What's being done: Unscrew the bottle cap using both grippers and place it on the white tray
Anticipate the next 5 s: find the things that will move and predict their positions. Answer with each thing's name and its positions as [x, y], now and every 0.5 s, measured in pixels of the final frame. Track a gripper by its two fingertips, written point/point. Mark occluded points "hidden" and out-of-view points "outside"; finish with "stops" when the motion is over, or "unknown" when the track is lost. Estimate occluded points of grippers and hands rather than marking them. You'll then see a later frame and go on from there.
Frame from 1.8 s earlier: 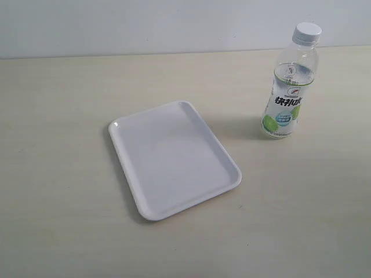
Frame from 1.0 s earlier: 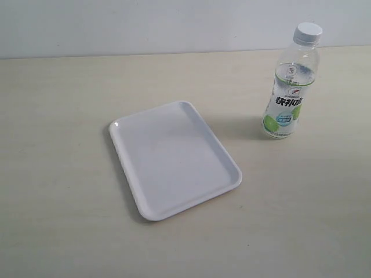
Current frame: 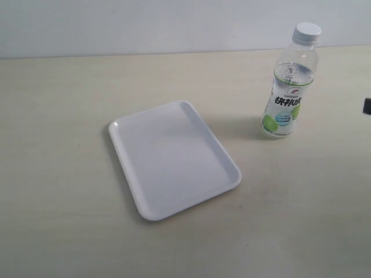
robot's right gripper: outside [364, 135]/[364, 135] outside [314, 110]/[343, 101] [287, 126]/[328, 113] [266, 117]/[308, 98] [263, 102]/[306, 84] [262, 106]/[304, 89] [265, 102]/[306, 90] [269, 101]/[295, 93] [269, 101]/[295, 93]

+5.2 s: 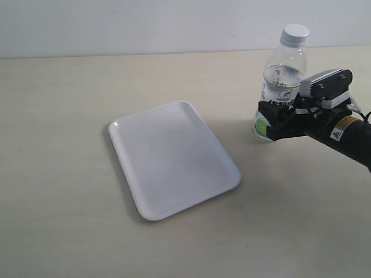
clear plastic bottle with green and white label: [281, 87] [271, 88] [269, 88] [267, 89] [265, 89] stops
white bottle cap: [295, 35] [280, 36] [277, 37] [272, 40] [267, 43] [261, 46] stops
robot's left gripper: outside [19, 23]/[19, 23] outside [177, 14]/[177, 14] [222, 37]/[222, 37] [241, 14]/[251, 45] [251, 24]/[264, 58] [251, 32]/[264, 65] [253, 36]/[263, 58] [252, 38]/[266, 57] [249, 47]/[269, 59]
robot's right gripper: [258, 105]/[282, 95] [252, 109]/[273, 95] [252, 109]/[274, 95] [250, 111]/[271, 94] [251, 114]/[271, 94] stops

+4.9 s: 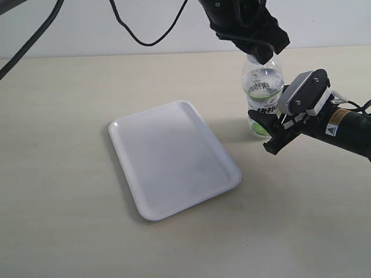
robot's left gripper: [249, 46]/[269, 58] [248, 47]/[270, 58] [248, 45]/[270, 56] [248, 46]/[270, 57] [241, 23]/[267, 44] [252, 21]/[246, 53] [259, 25]/[254, 57] [261, 19]/[256, 61] [259, 28]/[255, 68] [259, 30]/[255, 69] [257, 34]/[253, 72]

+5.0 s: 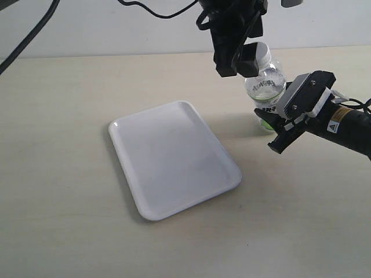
robot's left gripper: [257, 34]/[253, 72] [258, 38]/[255, 75] [259, 42]/[257, 68] [259, 46]/[270, 67] [254, 52]/[277, 61] [253, 53]/[278, 60] [253, 51]/[292, 60] [250, 8]/[261, 45] [265, 17]/[248, 60] [271, 27]/[254, 67] [268, 37]/[256, 66]

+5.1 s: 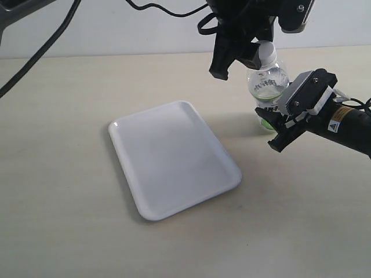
white bottle cap: [263, 53] [264, 52] [266, 50] [268, 48] [269, 48] [269, 48] [269, 48] [266, 50] [263, 53] [261, 55] [261, 57]
robot's left gripper: [268, 38]/[256, 65] [266, 40]/[264, 67] [259, 41]/[275, 60] [260, 40]/[283, 52] [281, 13]/[282, 14] [269, 7]/[268, 41] [275, 15]/[258, 55] [278, 14]/[261, 59] [269, 30]/[251, 74] [267, 43]/[250, 84] [266, 46]/[255, 75]

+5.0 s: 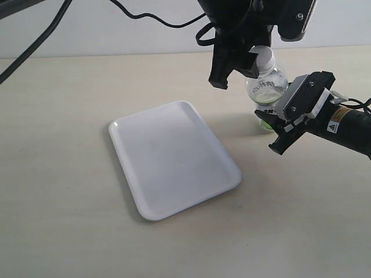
clear plastic bottle with green and white label: [267, 90] [267, 90] [269, 90] [272, 91] [273, 90] [275, 89] [285, 85] stops
white bottle cap: [261, 57] [261, 58] [265, 59] [275, 61] [275, 56] [252, 22] [213, 39] [190, 103] [179, 129] [175, 149] [174, 157]
robot's left gripper: [266, 46]/[255, 75] [265, 47]/[256, 74] [266, 52]/[272, 77] [270, 57]/[285, 78] [264, 53]/[283, 70] [250, 8]/[268, 28] [215, 21]/[228, 45] [183, 96]/[191, 117] [180, 123]/[188, 143] [175, 142]/[182, 161] [172, 127]/[183, 168]
robot's right gripper: [259, 115]/[276, 90] [259, 115]/[276, 91] [259, 115]/[277, 90] [259, 115]/[277, 91] [260, 113]/[278, 90] [260, 113]/[279, 90] [266, 108]/[289, 93] [264, 107]/[287, 96] stops

